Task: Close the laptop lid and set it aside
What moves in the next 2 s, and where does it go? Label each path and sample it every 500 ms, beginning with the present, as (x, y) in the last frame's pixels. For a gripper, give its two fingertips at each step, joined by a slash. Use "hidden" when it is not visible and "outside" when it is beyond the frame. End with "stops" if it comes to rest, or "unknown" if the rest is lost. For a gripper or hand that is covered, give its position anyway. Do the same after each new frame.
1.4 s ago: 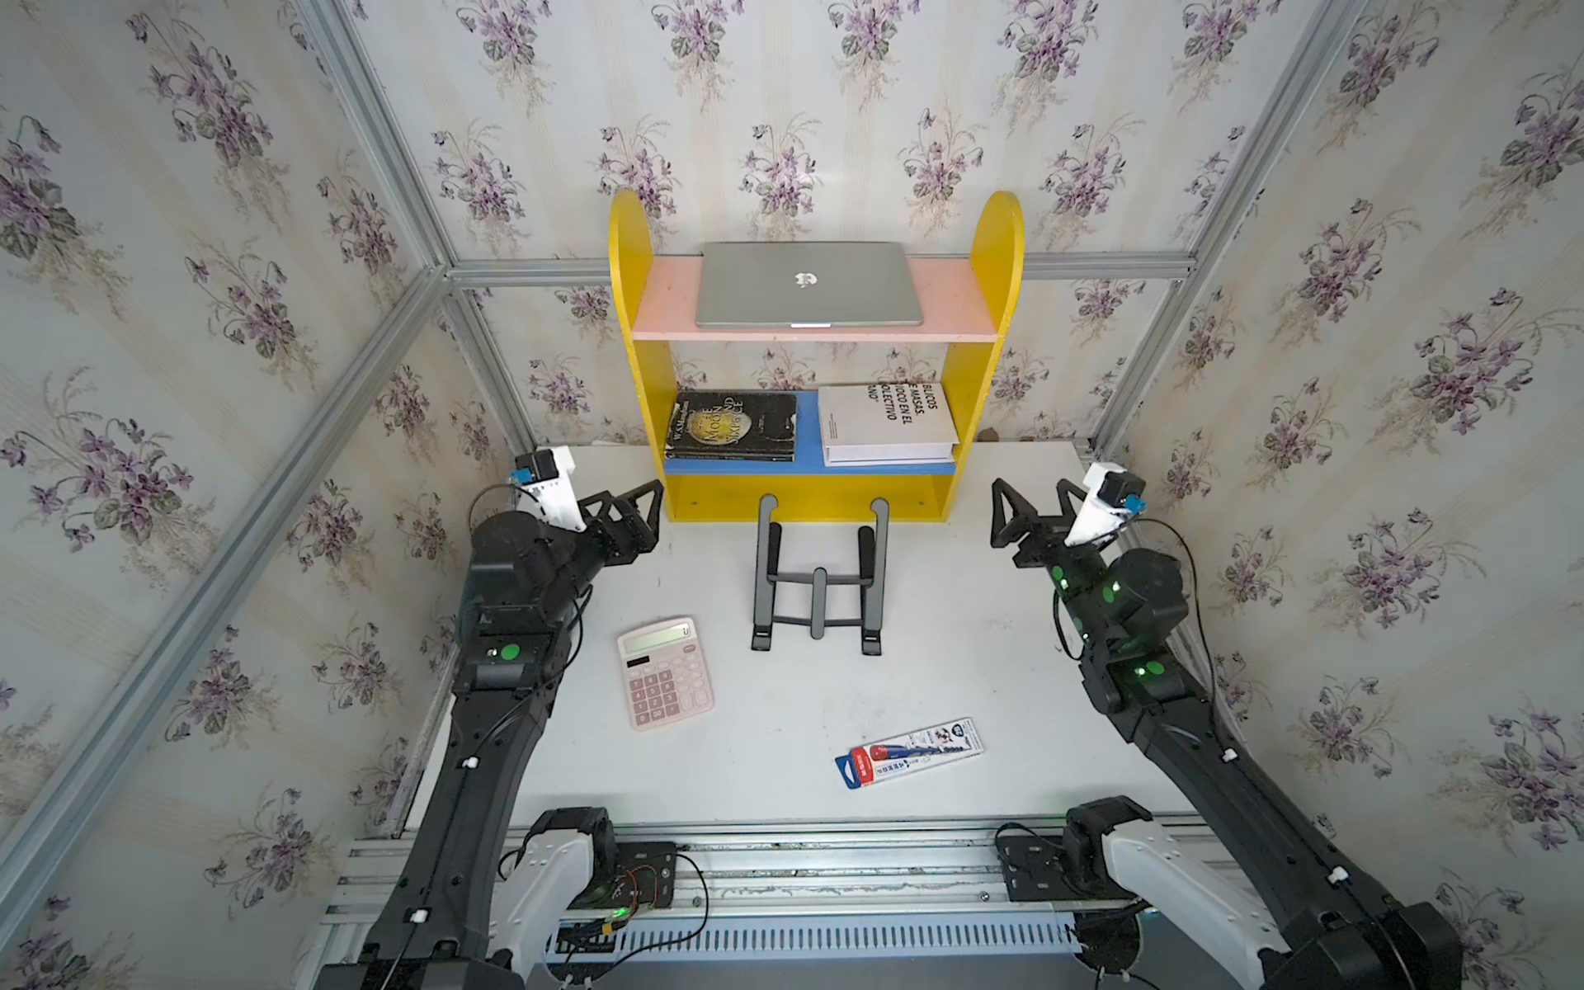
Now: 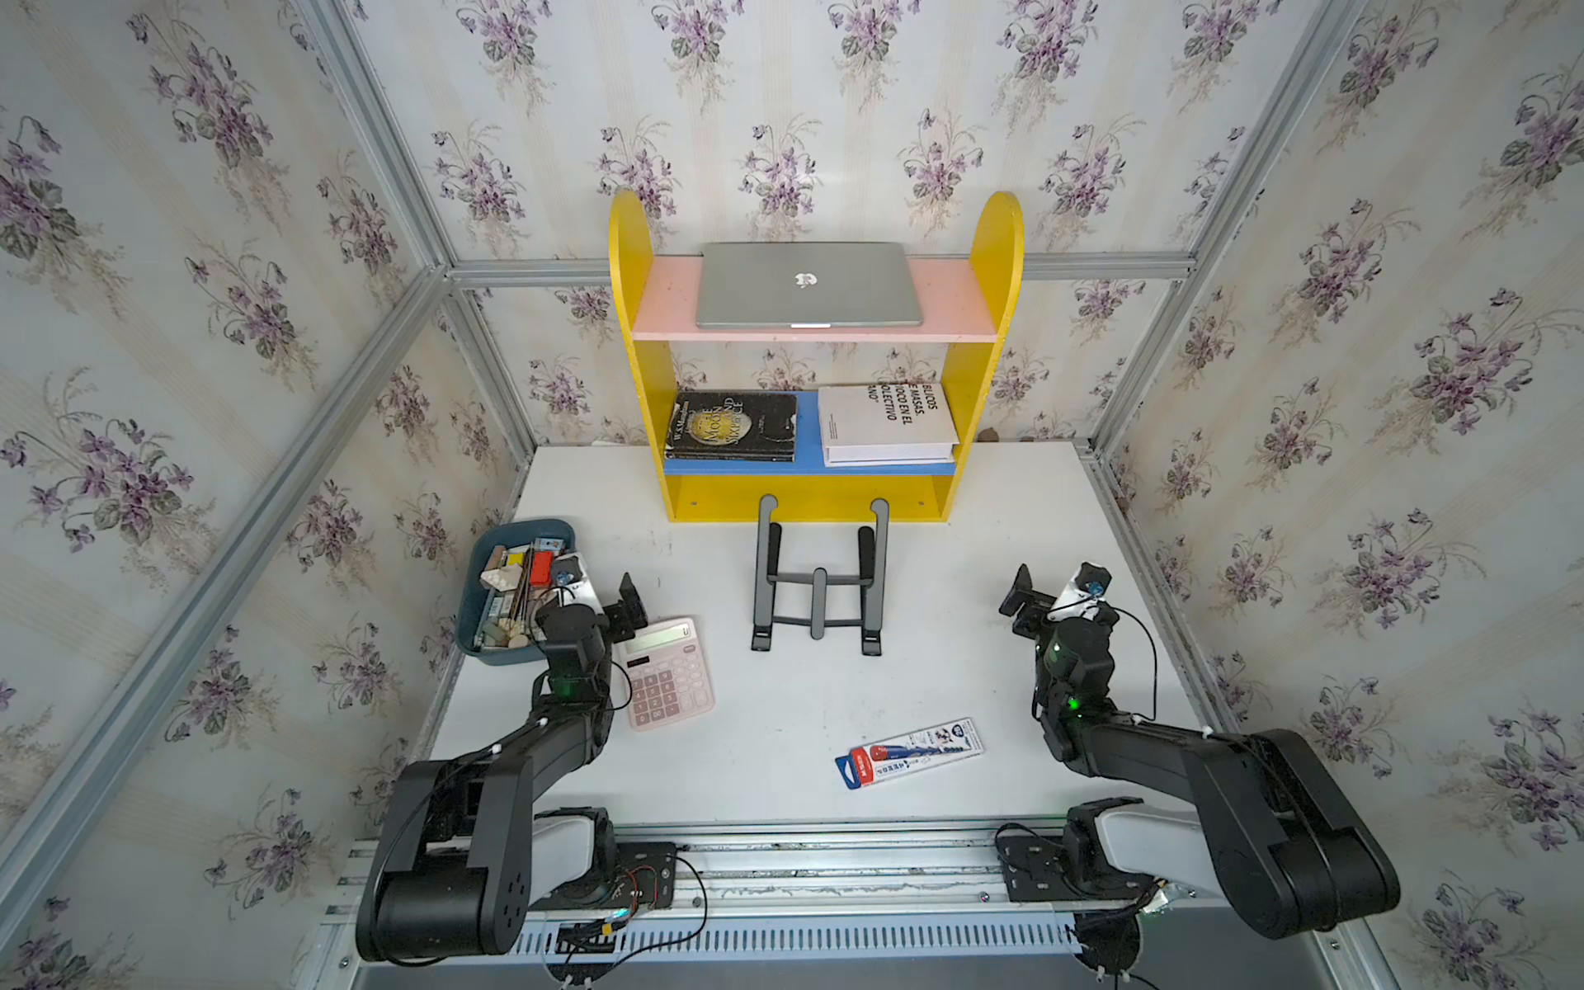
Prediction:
robot's left gripper: (569, 592)/(627, 578) (580, 586)/(639, 577) (590, 574)/(647, 569) stops
robot's right gripper: (1024, 567)/(1087, 587) (1007, 561)/(1069, 573) (992, 558)/(1051, 563) (1011, 573)/(1073, 583) (1018, 562)/(1081, 574)

